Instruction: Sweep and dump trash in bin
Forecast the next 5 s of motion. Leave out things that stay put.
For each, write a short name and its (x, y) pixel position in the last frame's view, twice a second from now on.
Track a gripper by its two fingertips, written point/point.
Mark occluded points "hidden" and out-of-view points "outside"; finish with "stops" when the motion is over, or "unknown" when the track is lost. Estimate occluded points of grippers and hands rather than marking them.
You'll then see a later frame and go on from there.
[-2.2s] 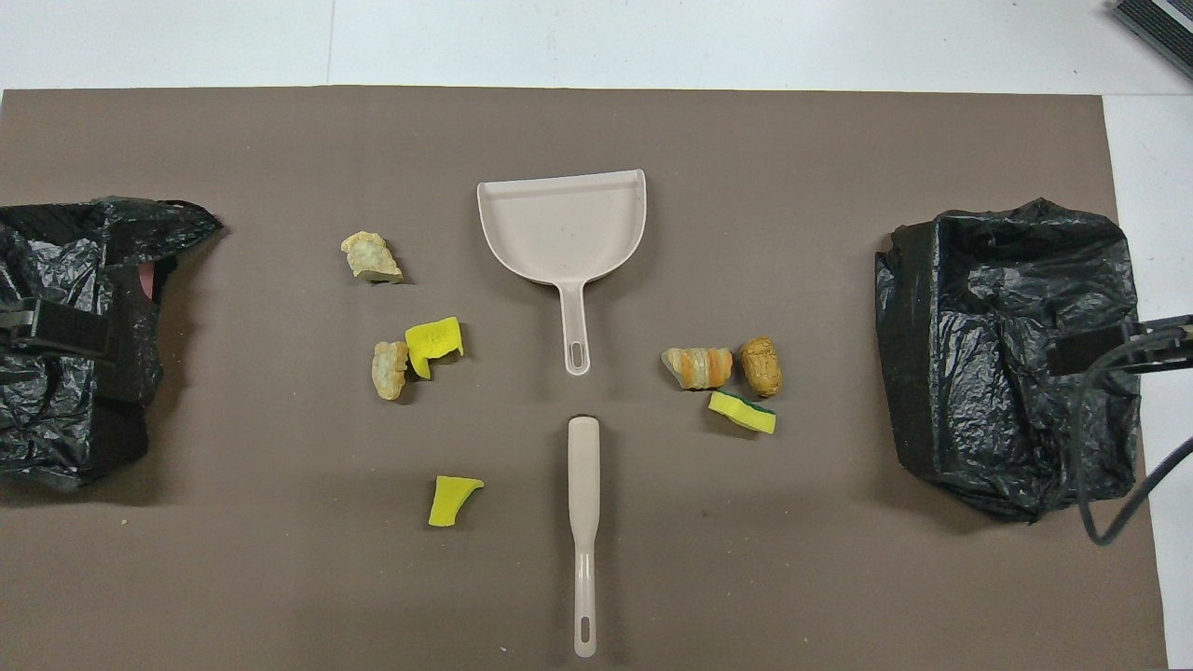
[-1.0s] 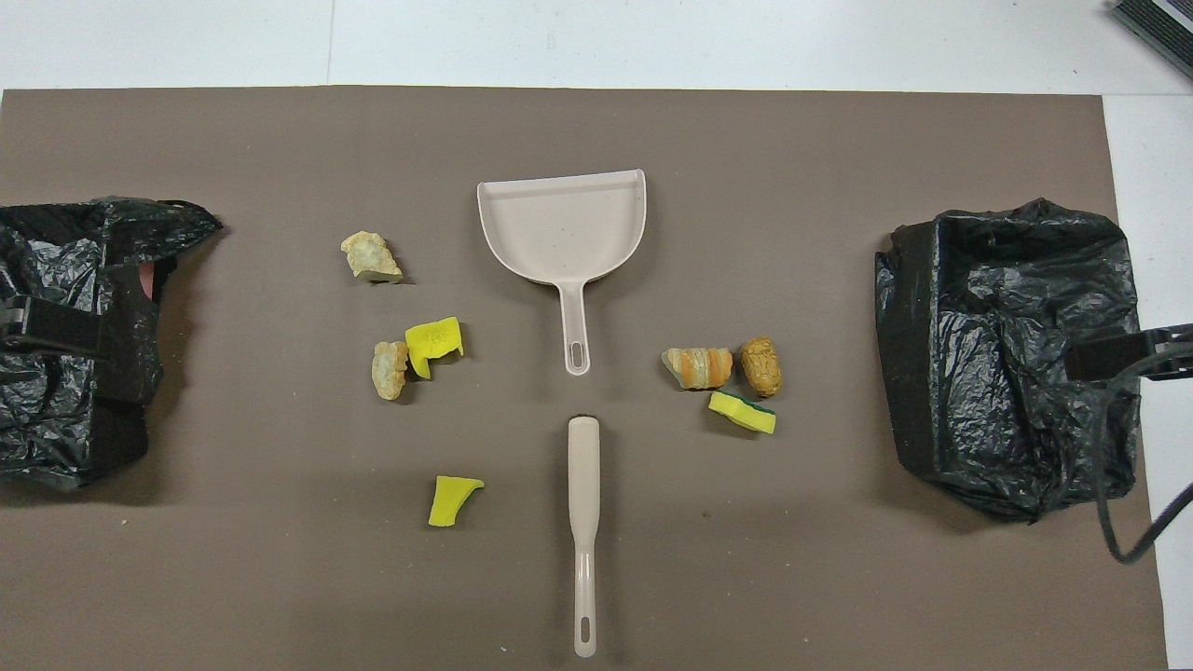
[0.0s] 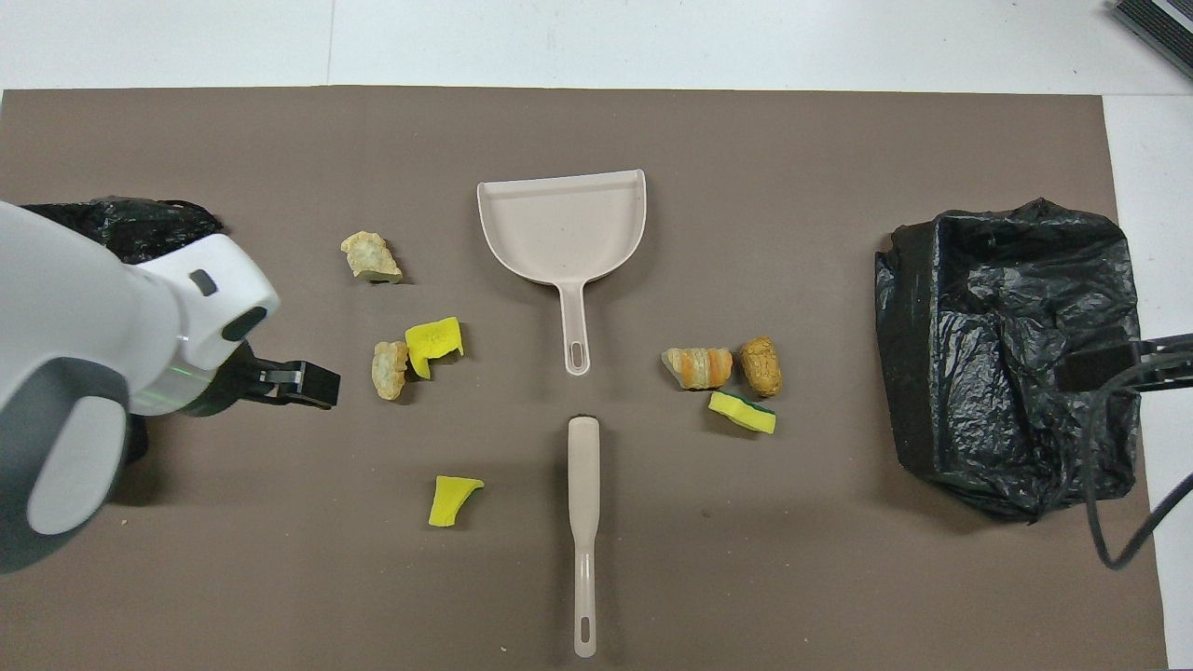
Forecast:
beige hand brush: (583, 526) (583, 526) (583, 526) (583, 526) (578, 526) (548, 533) (482, 523) (432, 477) (390, 417) (361, 384) (305, 360)
notched yellow sponge piece: (432, 343) (432, 343) (432, 343) (432, 343) (432, 343) (432, 343) (432, 343) (432, 343) (415, 318) (408, 304) (410, 304)
yellow sponge wedge: (451, 498) (451, 498) hidden (451, 498) (451, 498) (451, 498) hidden hidden hidden (412, 386) (412, 386)
robot's left gripper: (321, 395)/(232, 391) (486, 454)/(404, 450) (599, 535)/(527, 523) (611, 570)/(543, 555) (590, 566)/(569, 562) (553, 578)/(533, 575) (471, 568)/(454, 558) (408, 526)/(394, 514) (370, 453)/(355, 443) (352, 429)/(336, 419) (290, 411)/(272, 405)
robot's right gripper: (1173, 366)/(1066, 376) (1157, 376)/(1053, 385) (1151, 390)/(1048, 399) (1149, 402)/(1047, 411) (1149, 403)/(1046, 412) (1151, 401)/(1048, 410) (1097, 357)/(995, 373) (870, 307)/(784, 314) (690, 308)/(615, 312) (611, 316)/(542, 324) (596, 319)/(561, 323)

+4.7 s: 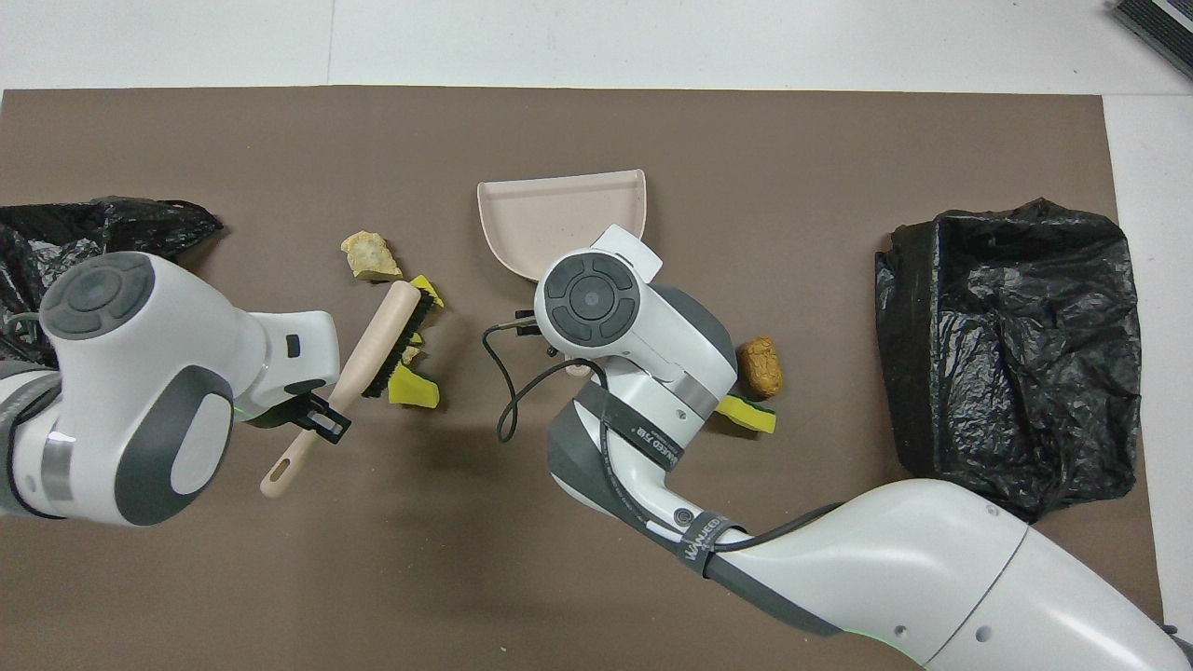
beige dustpan: (565, 242) (565, 240) (558, 270) (554, 323) (543, 366) (533, 375) (533, 375) (533, 375) (526, 379) stops
beige hand brush: (352, 378) (277, 349) (287, 318) (301, 311) (316, 328) (346, 354) (421, 400) (459, 418) (403, 360) (351, 309) (393, 331)
pale bread chunk: (371, 257) (371, 257) (371, 257) (375, 258) (390, 262) (416, 261) (432, 260) (432, 261) (432, 261) (435, 263) (454, 277)
striped bread piece: (393, 352) (386, 356) (386, 356) (386, 356) (386, 356) (398, 363) (460, 401) (518, 415) stops
notched yellow sponge piece: (410, 304) (410, 304) (410, 304) (410, 304) (410, 304) (424, 310) (503, 336) (538, 345) stops
yellow sponge wedge: (412, 386) (412, 386) (412, 386) (412, 386) (412, 386) (419, 393) (500, 416) (549, 395) stops
robot's left gripper: (334, 423)/(318, 413) (269, 399)/(250, 394) (277, 353)/(259, 350) (294, 350)/(276, 346) (311, 370)/(294, 365) (338, 392)/(321, 387) (408, 436)/(390, 430) (465, 467)/(447, 460) (401, 406)/(382, 402) (338, 343)/(320, 340) (400, 379)/(383, 373)
robot's right gripper: (611, 315)/(544, 322) (592, 320)/(569, 323) (639, 303)/(619, 316) (657, 345)/(649, 367) (637, 383)/(630, 406) (632, 388)/(626, 411) (632, 389)/(626, 412) (632, 390)/(626, 413) (627, 402)/(617, 424) (619, 422)/(606, 442) (619, 422)/(606, 442)

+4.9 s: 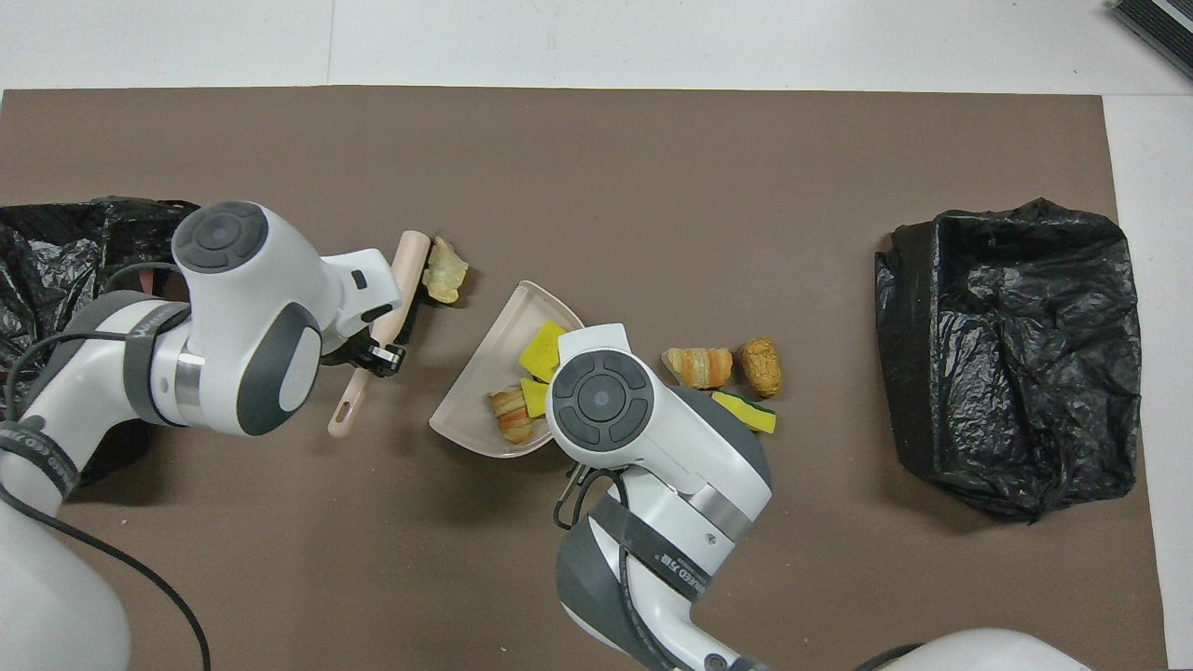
beige dustpan: (522, 382) (522, 382) (524, 379) (557, 353) (707, 299) (959, 309) (1096, 364) (1111, 378) (1118, 387) (1079, 383) (850, 338)
beige hand brush: (386, 324) (425, 360) (411, 365) (352, 341) (346, 341) (419, 375) (486, 450) (498, 491) (505, 522) stops
pale bread chunk: (444, 270) (499, 304) (534, 321) (567, 294) (688, 240) (908, 270) (1031, 330) (998, 368) (964, 397) (964, 397) hidden
striped bread piece: (509, 416) (509, 416) (510, 413) (540, 388) (665, 343) (898, 348) (1024, 399) (992, 371) (960, 345) (960, 345) hidden
notched yellow sponge piece: (542, 349) (545, 353) (548, 353) (582, 328) (718, 276) (954, 297) (1088, 342) (1047, 345) (1007, 346) (1008, 349) hidden
yellow sponge wedge: (542, 397) (542, 397) (544, 395) (577, 373) (714, 331) (961, 349) (1099, 396) (1054, 394) (1010, 390) (1014, 393) hidden
robot's left gripper: (379, 365)/(361, 359) (458, 432)/(441, 424) (404, 406)/(386, 400) (338, 381)/(319, 378) (351, 381)/(332, 381) (432, 411)/(412, 412) (503, 487)/(483, 489) (515, 548)/(495, 551) (521, 507)/(462, 520) (455, 388)/(386, 396) (360, 305)/(290, 310)
robot's right gripper: (619, 422)/(606, 442) (619, 422)/(606, 443) (619, 422)/(606, 443) (642, 399)/(628, 420) (826, 356)/(809, 379) (1109, 357)/(1097, 382) outside outside outside outside (982, 407)/(958, 431)

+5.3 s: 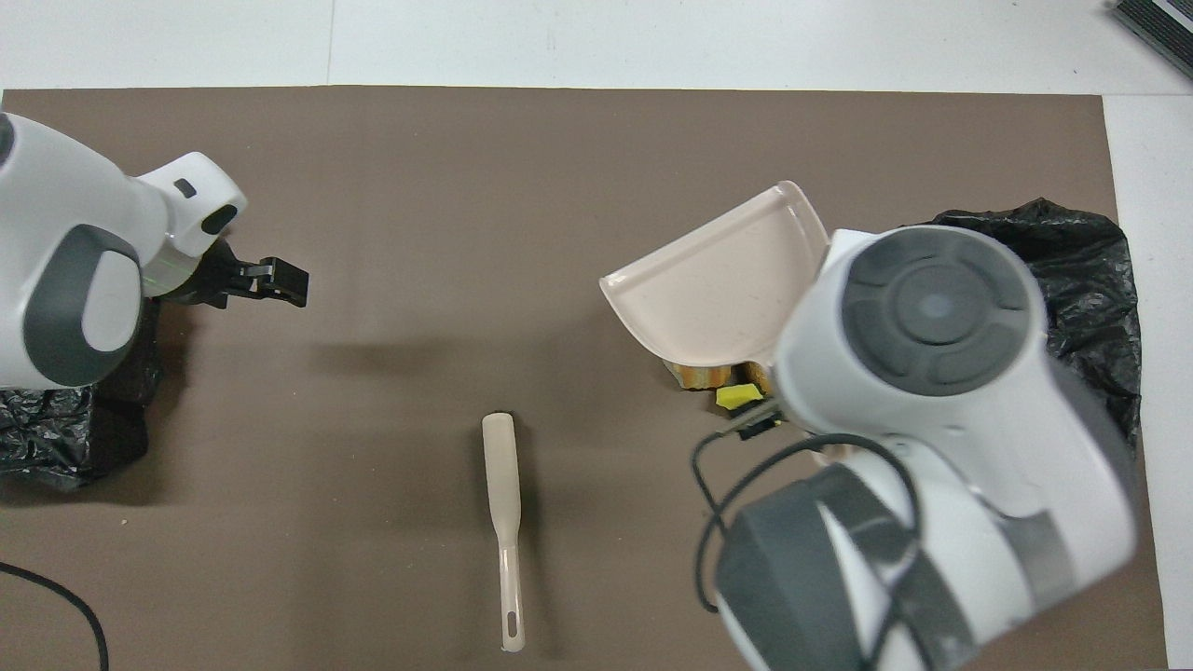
beige dustpan: (731, 295) (591, 267) (539, 259) (524, 265) stops
beige hand brush: (505, 522) (505, 522) (505, 522) (505, 522) (505, 522) (505, 522) (507, 522) (524, 520) (593, 507) (711, 459) (810, 408)
robot's left gripper: (298, 295)/(224, 297) (183, 296)/(100, 299) (172, 322)/(77, 320) (180, 339)/(81, 332) (179, 341)/(80, 334) (218, 336)/(122, 326) (380, 336)/(296, 316) (513, 343)/(438, 333) (551, 355)/(481, 351) (548, 365)/(490, 362) (525, 357)/(502, 356)
robot's right gripper: (814, 391)/(785, 405) (601, 354)/(576, 354) (539, 342)/(516, 342) (558, 337)/(492, 341) (547, 430)/(470, 445) (551, 532)/(481, 552) (548, 559)/(482, 582) (533, 559)/(514, 565) (609, 552)/(590, 557) (743, 509)/(720, 513) (844, 443)/(822, 445)

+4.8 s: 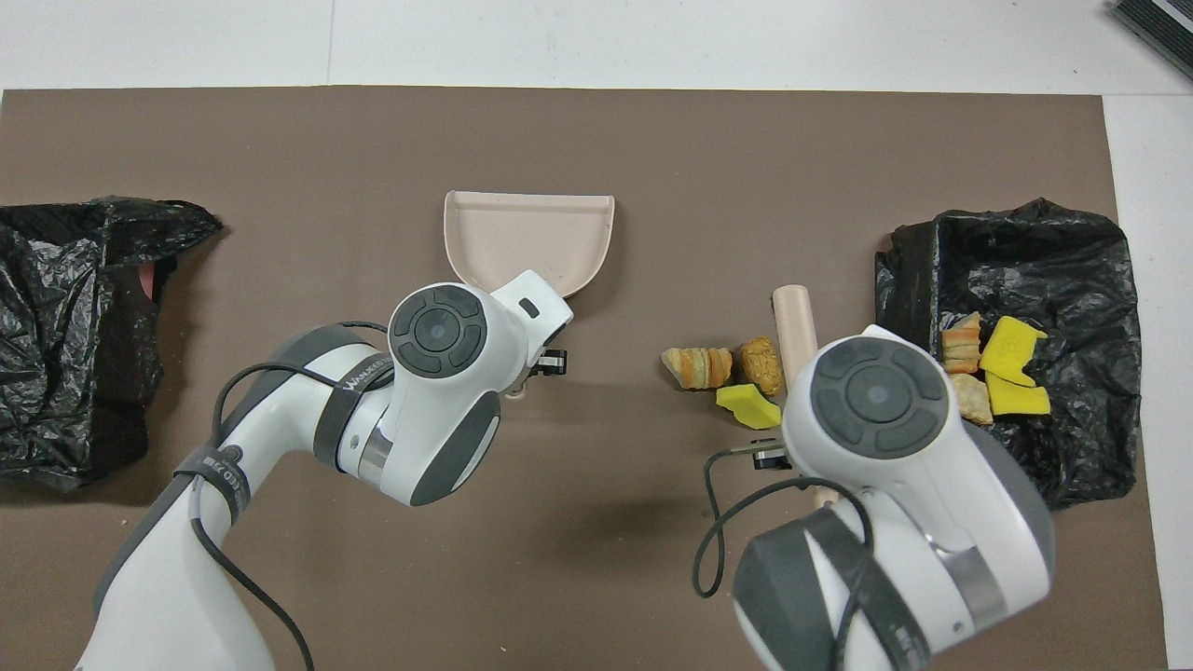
beige dustpan: (528, 263) (515, 242) (472, 240) (448, 282) (478, 342) (517, 378) (541, 391) (544, 379) (514, 336) (445, 293) (326, 265)
beige hand brush: (807, 403) (816, 419) (769, 436) (788, 411) (780, 425) (719, 435) (653, 441) (653, 468) (659, 517) (583, 531) (574, 524)
striped croissant piece: (697, 367) (697, 367) (683, 367) (673, 367) (673, 367) (627, 370) (569, 374) (540, 361) (510, 320) (437, 278) (319, 252)
brown nugget: (761, 365) (761, 365) (731, 367) (723, 365) (723, 365) (675, 369) (615, 376) (589, 368) (560, 325) (490, 282) (376, 256)
yellow-green sponge piece: (749, 406) (749, 406) (716, 412) (707, 408) (706, 408) (659, 414) (596, 423) (564, 416) (532, 374) (460, 332) (342, 310)
robot's left gripper: (530, 363)/(508, 362) (507, 345)/(484, 342) (423, 342)/(400, 330) (331, 345)/(318, 323) (341, 378)/(337, 354) (410, 416)/(407, 392) (428, 423)/(425, 399) (433, 414)/(429, 391) (392, 371)/(389, 347) (306, 327)/(302, 302) (175, 306)/(172, 280)
robot's right gripper: (828, 454)/(804, 456) (834, 461)/(813, 463) (786, 481)/(767, 482) (795, 458)/(774, 457) (800, 475)/(780, 476) (745, 478)/(726, 480) (642, 493)/(624, 495) (677, 523)/(656, 525) (678, 569)/(656, 570) (594, 583)/(574, 584) (588, 568)/(568, 570)

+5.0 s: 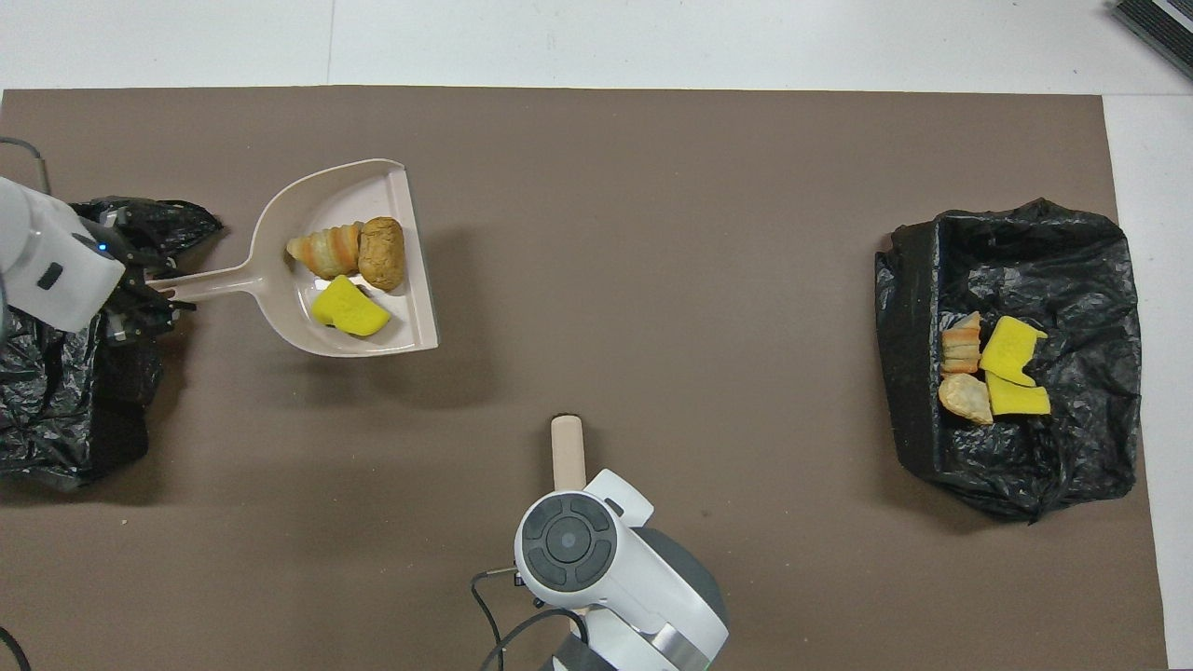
beige dustpan: (332, 263) (195, 304) (71, 332) (9, 346) (4, 326) hidden hidden (52, 272) (128, 240) (261, 214) (407, 219)
striped croissant piece: (324, 250) (194, 287) (60, 314) hidden hidden (16, 324) (10, 324) hidden hidden hidden hidden
brown nugget: (382, 254) (248, 295) (107, 324) (20, 333) (24, 344) (75, 350) (75, 350) (75, 350) (75, 350) (75, 350) hidden
yellow-green sponge piece: (349, 308) (210, 350) (73, 381) hidden hidden hidden hidden hidden hidden hidden hidden
robot's left gripper: (182, 305)/(179, 280) (33, 334)/(35, 307) outside outside outside outside outside outside outside (193, 347)/(162, 338) (384, 354)/(354, 349)
robot's right gripper: (588, 568)/(568, 570) (601, 557)/(552, 563) (665, 477)/(589, 472) (859, 376)/(773, 369) (1080, 346)/(984, 342) (1160, 342)/(1056, 339) stops

